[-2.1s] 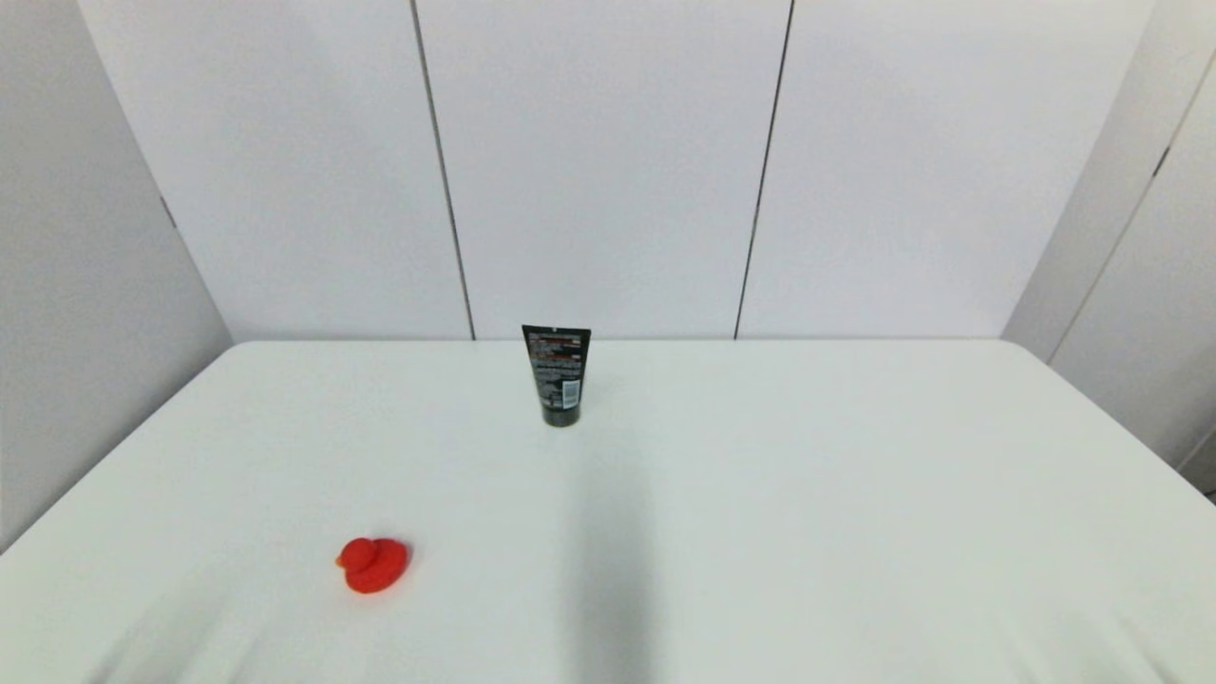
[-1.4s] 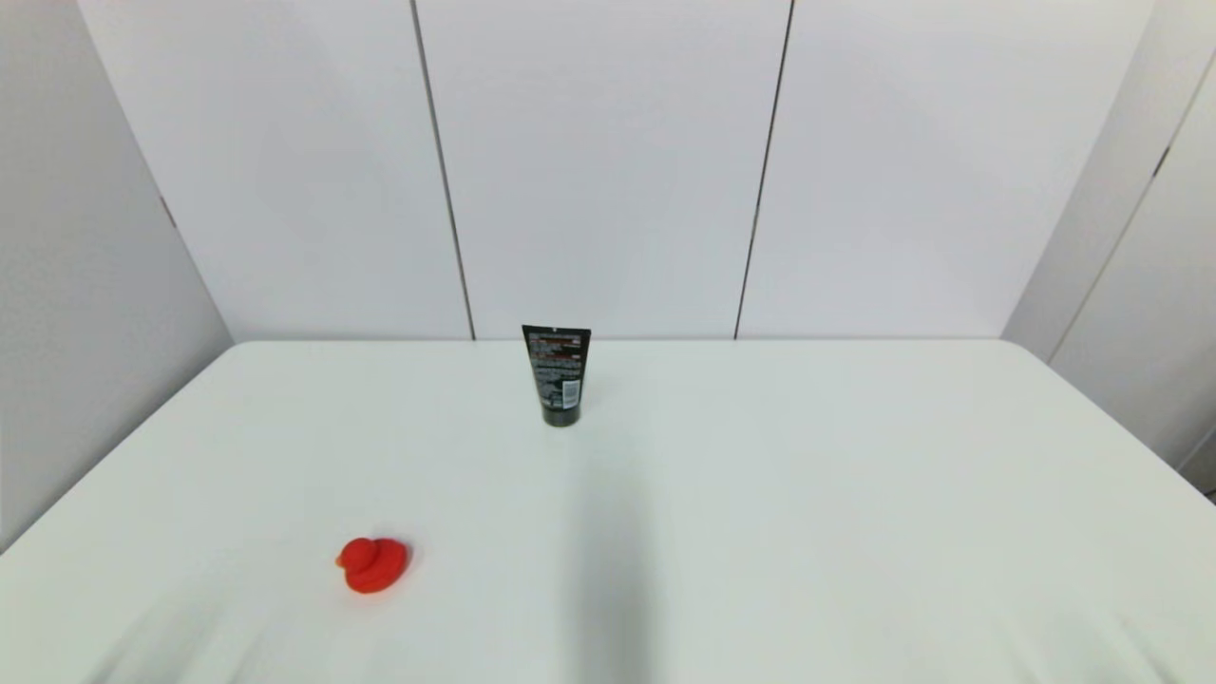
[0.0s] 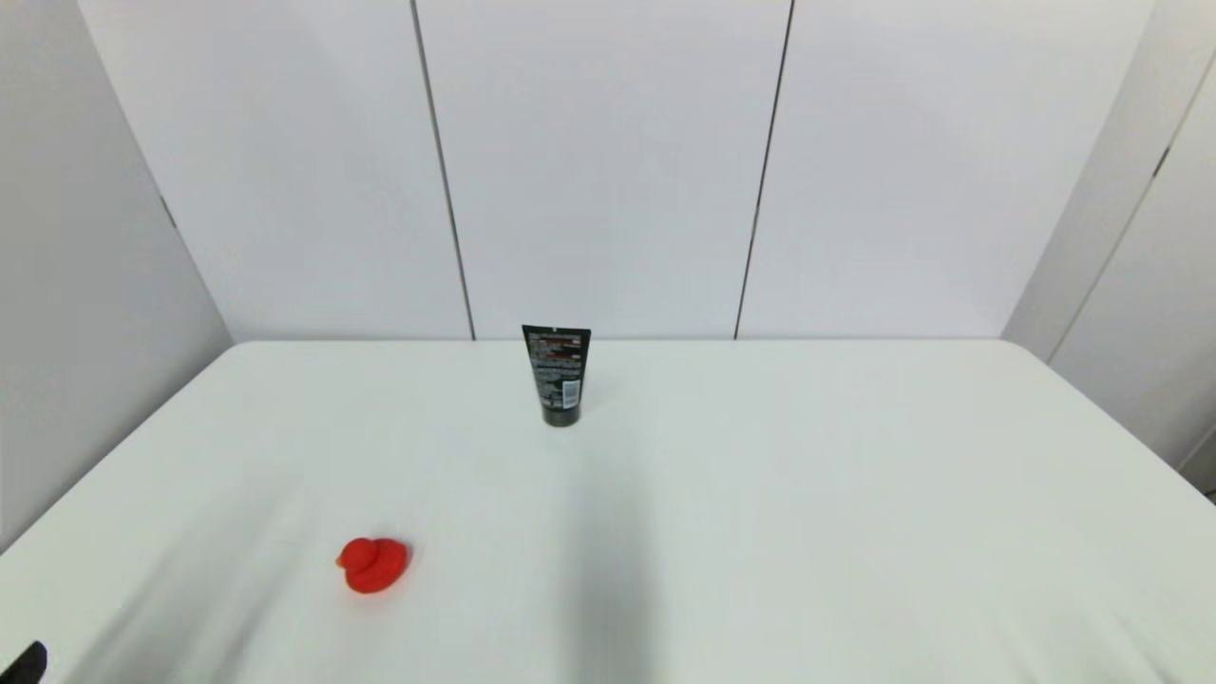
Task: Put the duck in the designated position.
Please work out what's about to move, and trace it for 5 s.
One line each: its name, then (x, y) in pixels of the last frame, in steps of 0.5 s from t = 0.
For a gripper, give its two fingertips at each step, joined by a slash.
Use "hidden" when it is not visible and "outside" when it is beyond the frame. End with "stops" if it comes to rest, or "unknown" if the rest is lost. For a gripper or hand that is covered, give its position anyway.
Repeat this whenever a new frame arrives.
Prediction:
left gripper: (15, 638)/(40, 644) (3, 380)/(56, 432) (150, 287)/(219, 426) (269, 387)/(270, 548) (310, 456)/(277, 614) (337, 499)/(296, 646) (361, 510)/(322, 644) (385, 505)/(351, 623) (389, 515)/(362, 610) (388, 529)/(367, 599) (397, 524)/(381, 580)

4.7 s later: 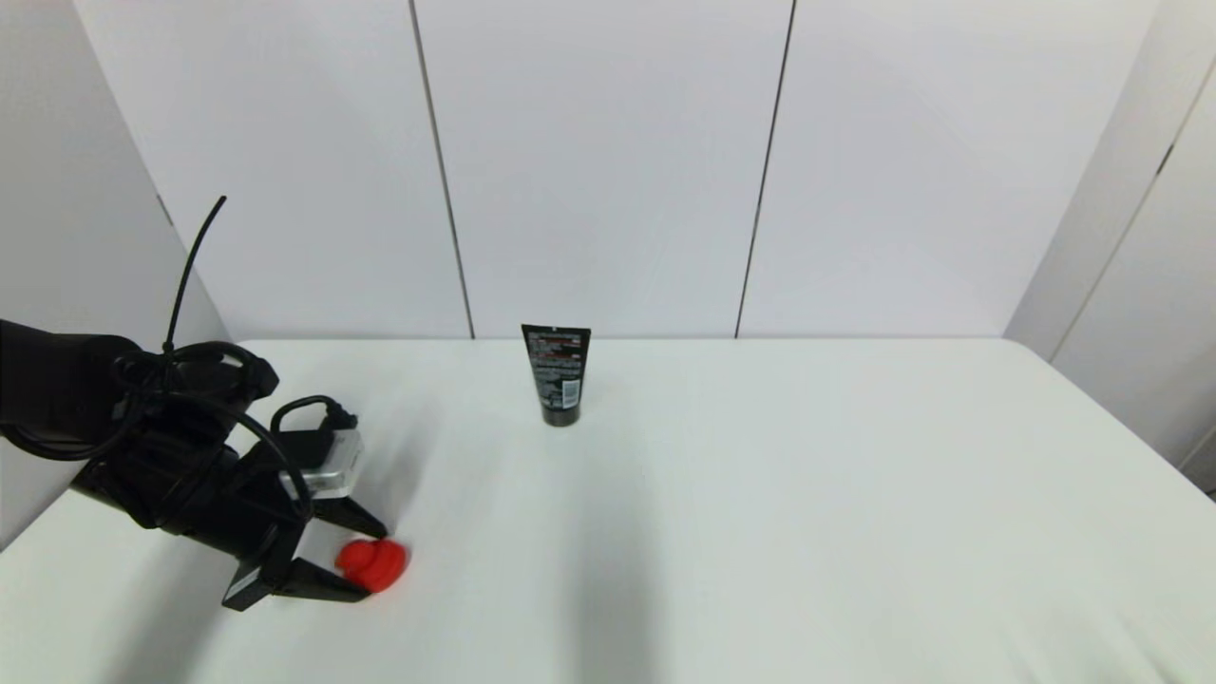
red rubber duck: (372, 564) (388, 546) (412, 524) (497, 477) (582, 430) (634, 407) (649, 410) (656, 408) (662, 406) stops
left gripper: (388, 534)/(369, 595) (402, 519)/(387, 572) (425, 500)/(414, 546) (503, 455)/(500, 493) (581, 411)/(585, 440) (630, 390)/(639, 414) (643, 395)/(656, 416) (645, 392)/(659, 415) (648, 389)/(663, 415) (642, 371)/(656, 396) (617, 323)/(628, 341)

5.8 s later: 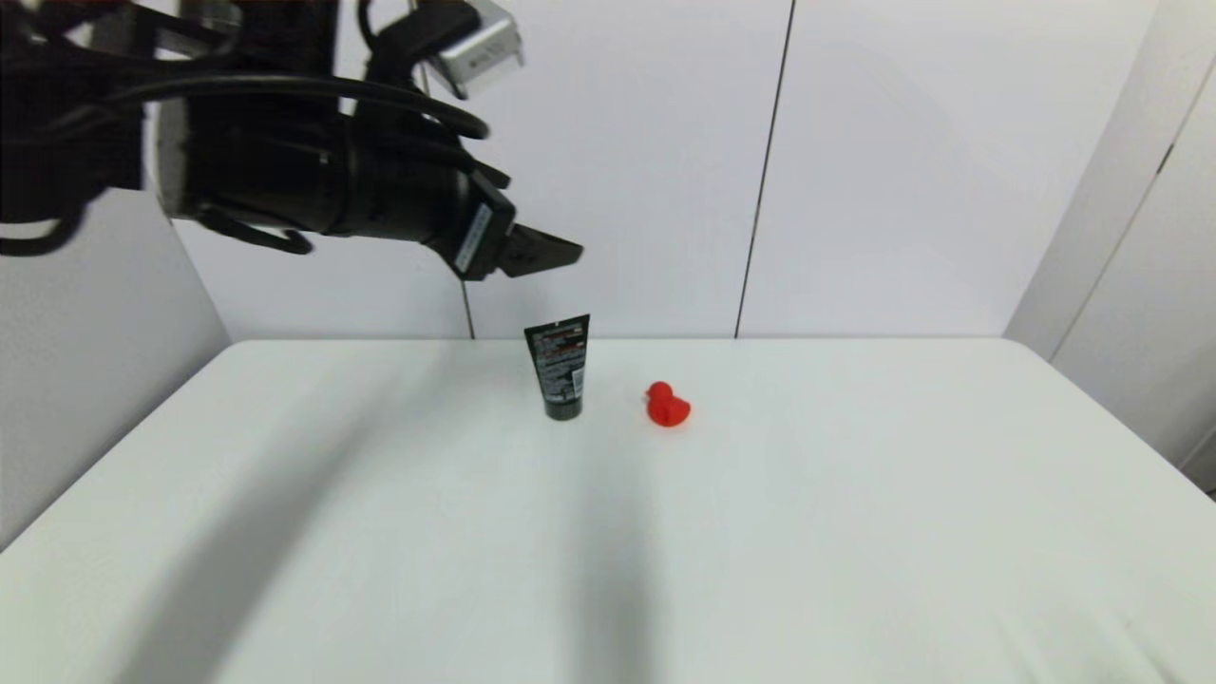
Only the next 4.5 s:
left gripper: (578, 245)/(583, 253) (358, 362)/(366, 369) (137, 479)/(150, 485) (62, 619)/(75, 622) (83, 668)/(97, 669) outside outside outside outside outside

